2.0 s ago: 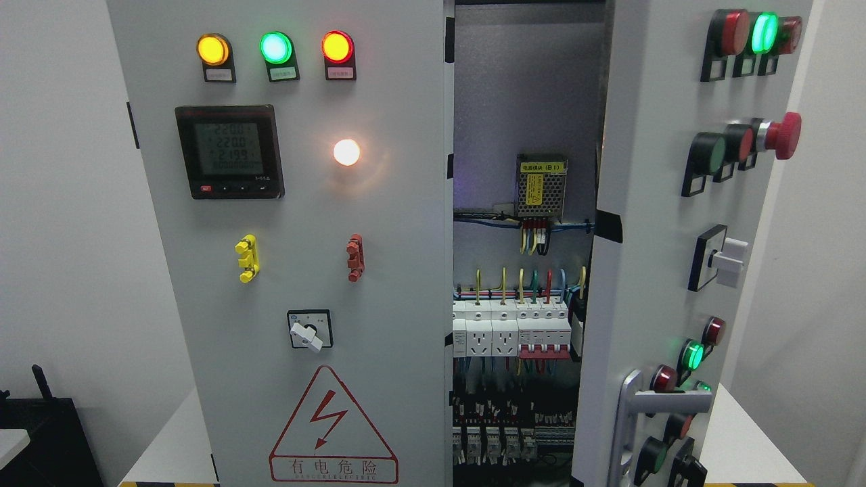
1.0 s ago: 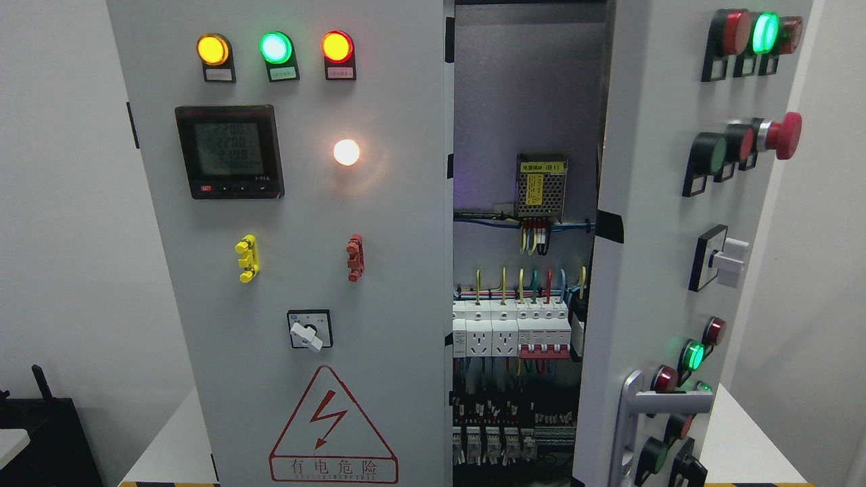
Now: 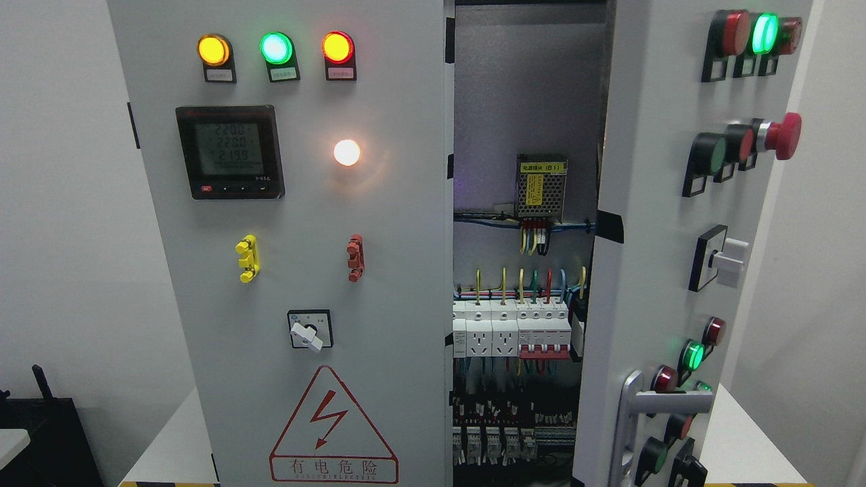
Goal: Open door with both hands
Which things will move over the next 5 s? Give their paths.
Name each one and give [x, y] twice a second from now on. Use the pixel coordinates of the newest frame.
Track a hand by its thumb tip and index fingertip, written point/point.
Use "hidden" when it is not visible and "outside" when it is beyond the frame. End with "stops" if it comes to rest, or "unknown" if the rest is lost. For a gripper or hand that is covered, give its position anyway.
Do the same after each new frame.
left robot hand: outside outside outside outside outside outside [8, 478]/[164, 473] [30, 423]/[188, 422] [62, 370]/[220, 376] [108, 323]/[261, 337] [171, 282]/[312, 309]

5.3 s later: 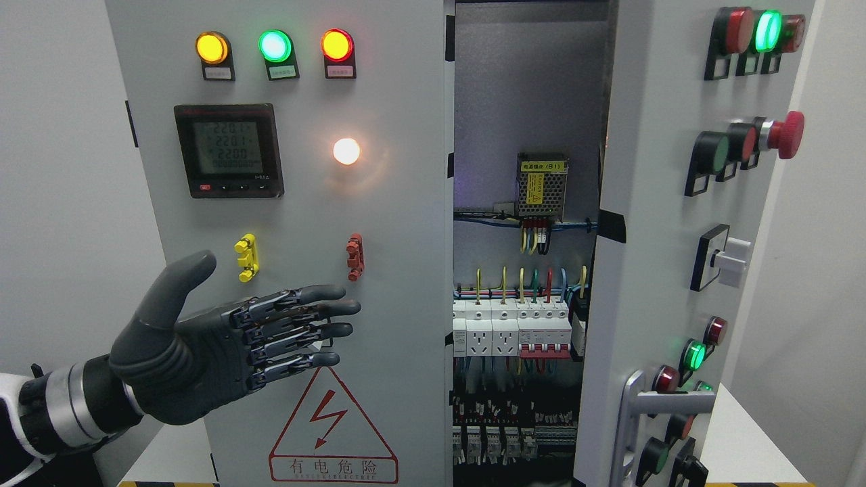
grey cabinet door with push buttons and handle: [690, 237] [690, 237] [690, 237] [690, 237] [690, 237] [690, 237] [703, 238] [726, 239] [748, 241] [770, 244] [792, 246]
left robot hand: [210, 257]/[344, 291] [285, 233]/[409, 276] [358, 211]/[474, 264] [426, 193]/[537, 252] [475, 169]/[588, 233] [508, 148]/[622, 217] [550, 146]/[657, 218] [598, 154]/[698, 228] [663, 167]/[751, 243] [732, 181]/[808, 260] [801, 194]/[865, 277]

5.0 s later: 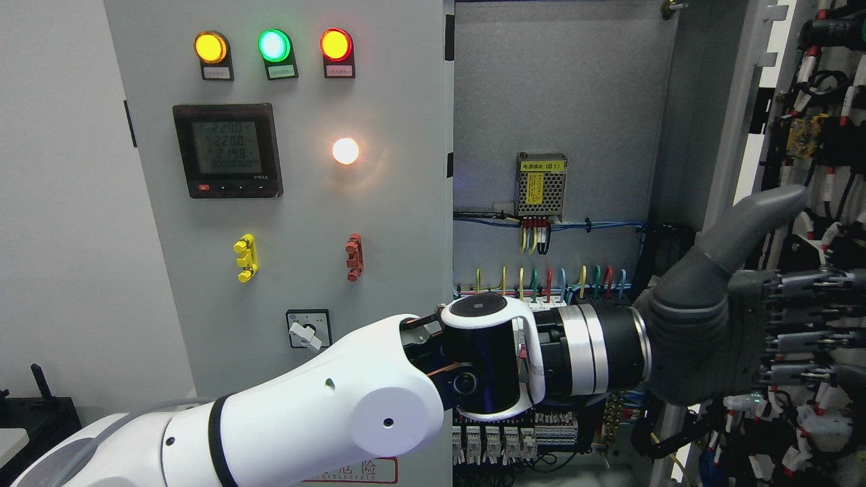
left robot hand: [802, 195]/[865, 277] [855, 209]/[865, 294] [865, 221]/[865, 308] [865, 230]/[865, 320] [851, 228]/[865, 315] [750, 226]/[829, 300] [569, 316]/[646, 371] [454, 428]/[528, 453] outside outside outside

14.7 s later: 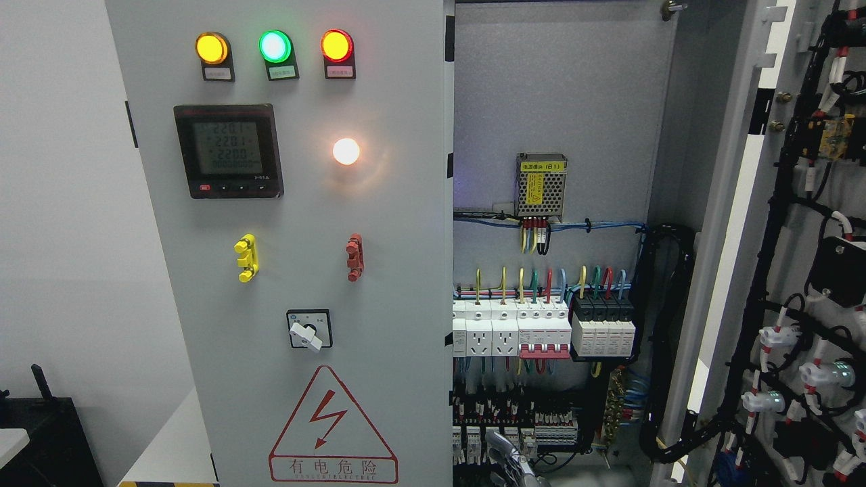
right robot hand: [528, 478]/[489, 436] [513, 445]/[478, 407] [506, 428]/[475, 396] [503, 418]/[475, 391] [502, 408]/[474, 385] [502, 400]/[470, 380] [501, 394]/[469, 375] [500, 391]/[468, 372] stops

